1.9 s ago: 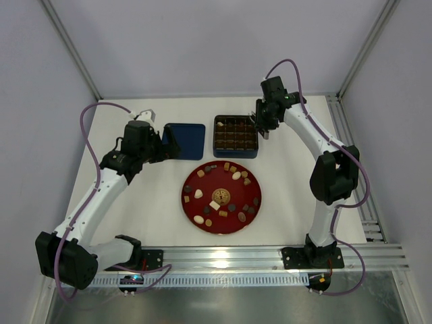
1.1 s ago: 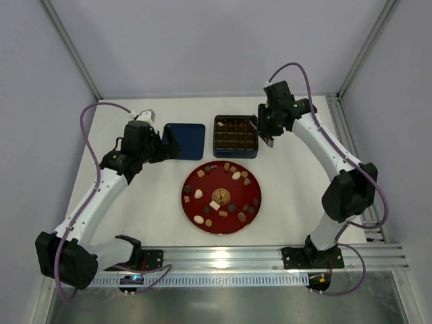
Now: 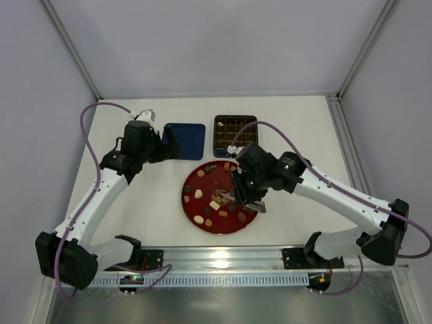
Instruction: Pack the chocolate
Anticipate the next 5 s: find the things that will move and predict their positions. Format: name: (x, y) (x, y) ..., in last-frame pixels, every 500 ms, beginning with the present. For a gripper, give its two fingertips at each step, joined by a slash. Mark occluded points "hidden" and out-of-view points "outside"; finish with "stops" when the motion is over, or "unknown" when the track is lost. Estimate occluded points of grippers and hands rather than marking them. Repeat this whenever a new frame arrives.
metal tongs: (240, 200) (236, 206) (234, 209) (235, 208) (236, 199) (238, 164) (234, 130) stops
white rectangular chocolate: (215, 205) (215, 205) (215, 205) (216, 203) (218, 191) (221, 153) (221, 121) (221, 122) (221, 126) (220, 127) (219, 131)
robot's right gripper: (237, 203)/(244, 200) (233, 211)/(240, 207) (232, 214)/(240, 210) (232, 215)/(240, 211) (235, 212)/(240, 209) (239, 162)/(244, 160) (232, 133)/(237, 132) (231, 134)/(236, 133) (231, 138)/(236, 137) stops

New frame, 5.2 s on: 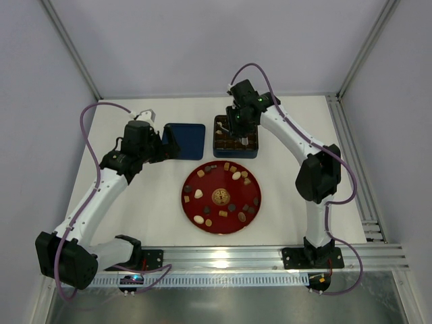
metal tongs: (234, 132) (237, 135) (244, 187) (247, 202) (246, 213) (244, 216) (244, 217) (243, 216) (243, 214) (242, 203) (243, 166)
caramel rectangular chocolate: (223, 213) (223, 213) (223, 213) (223, 213) (223, 213) (223, 213) (223, 213) (223, 212) (223, 211) (223, 199) (225, 160)
robot's right gripper: (230, 136)/(237, 135) (234, 137)/(240, 136) (239, 190)/(246, 186) (245, 209)/(253, 203) (244, 218)/(252, 211) (243, 221)/(250, 214) (242, 222)/(249, 215) (242, 222)/(248, 215) (242, 219)/(247, 214) (239, 210)/(244, 205) (241, 168)/(248, 165)

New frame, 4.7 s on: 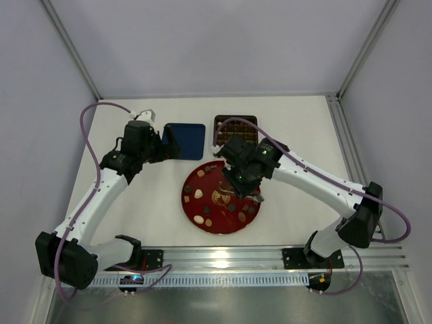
metal tongs: (242, 193) (245, 140) (243, 128) (243, 130) (243, 130) (243, 128) (285, 118) (290, 131) (289, 139) (289, 144) (288, 144)
caramel rectangular chocolate: (222, 188) (227, 132) (229, 123) (229, 126) (228, 128) (229, 132) stops
robot's right gripper: (239, 197)/(244, 192) (242, 144)/(249, 142) (240, 131)/(246, 130) (240, 135)/(246, 133) (239, 134)/(246, 133) (238, 132)/(246, 131) (283, 120)/(292, 122) (287, 134)/(296, 136) (283, 145)/(295, 148) (280, 149)/(295, 153) (278, 151)/(296, 156)

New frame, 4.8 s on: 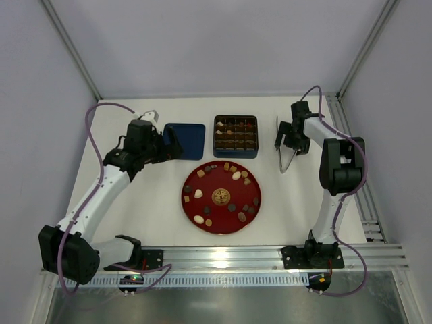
robot's left gripper: (160, 155)/(182, 151) (160, 156)/(181, 152) (160, 152)/(182, 147) (175, 144)/(190, 141) (192, 134)/(202, 134) (198, 134)/(204, 134) (201, 134)/(207, 134) (200, 134)/(207, 134) (202, 135)/(210, 135) (201, 135)/(205, 135) (202, 135)/(202, 135)
robot's right gripper: (278, 149)/(296, 154) (279, 145)/(299, 150) (276, 134)/(298, 140) (258, 136)/(280, 138) (256, 136)/(277, 138) (255, 137)/(277, 138) (255, 137)/(277, 138) (255, 137)/(277, 138) (255, 137)/(276, 139) (253, 138)/(274, 140) (241, 142)/(261, 143)

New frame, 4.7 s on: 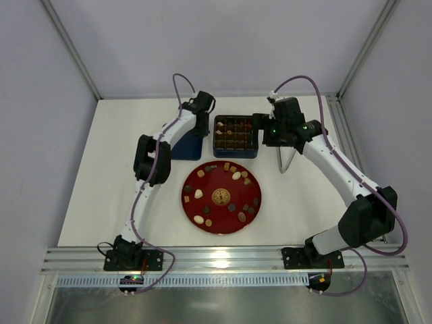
robot's left gripper: (200, 136)/(204, 136) (202, 136)/(202, 136) (200, 136)/(200, 136) (199, 134)/(199, 134) (177, 128)/(179, 128) (152, 130)/(157, 128) (152, 135)/(158, 132) (157, 138)/(162, 136) (160, 138)/(160, 138) (160, 140)/(160, 140) (160, 142)/(160, 142)
robot's right gripper: (249, 141)/(270, 142) (231, 144)/(249, 145) (209, 149)/(225, 149) (200, 147)/(211, 148) (191, 138)/(202, 139) (188, 138)/(198, 140) (190, 140)/(199, 141) stops

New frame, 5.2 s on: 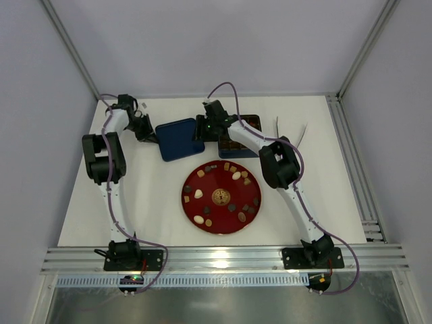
blue box lid: (180, 140) (182, 140) (181, 136) (180, 129) (185, 132) (190, 131) (203, 120) (224, 109) (225, 112) stops
robot's left gripper: (160, 142)/(160, 142) (161, 139)/(161, 139) (160, 138)/(160, 138) (160, 134)/(160, 134) (165, 135)/(165, 135) (170, 130)/(171, 129) (175, 123)/(189, 122) (199, 127)/(217, 142) (220, 125)/(232, 142) (225, 118)/(230, 127) (227, 118)/(228, 119)
robot's right gripper: (192, 140)/(202, 140) (193, 141)/(202, 141) (192, 137)/(201, 139) (187, 123)/(194, 125) (190, 131)/(194, 131) (196, 133)/(197, 133) (210, 122)/(211, 122) (233, 111)/(233, 112) (235, 111)/(236, 112) stops

